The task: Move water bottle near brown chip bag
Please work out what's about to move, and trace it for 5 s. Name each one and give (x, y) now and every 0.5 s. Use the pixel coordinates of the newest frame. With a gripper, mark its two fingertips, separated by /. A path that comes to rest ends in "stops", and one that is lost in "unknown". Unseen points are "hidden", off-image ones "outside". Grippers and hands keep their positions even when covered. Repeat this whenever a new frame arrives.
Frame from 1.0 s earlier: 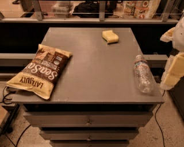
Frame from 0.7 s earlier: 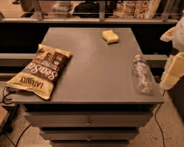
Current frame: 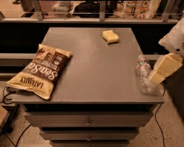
clear plastic water bottle: (145, 75) (144, 75) (145, 75) (143, 75) (143, 75) (143, 73) (143, 70) (139, 62) (137, 56) (126, 61) (107, 64)
robot gripper: (149, 84)/(152, 75) (140, 81)/(145, 75) (138, 81)/(144, 76) (137, 82)/(144, 78) (134, 85)/(145, 80) (133, 86)/(146, 80) (137, 83)/(146, 78) (137, 75)/(145, 70) (135, 69)/(143, 65) (125, 74)/(133, 69) (107, 76)/(115, 71)

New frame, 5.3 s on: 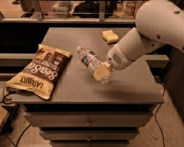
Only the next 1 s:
clear plastic water bottle: (95, 65) (84, 67) (74, 69)
robot gripper: (95, 78)/(103, 73) (83, 79)/(91, 74) (72, 80)/(80, 75)

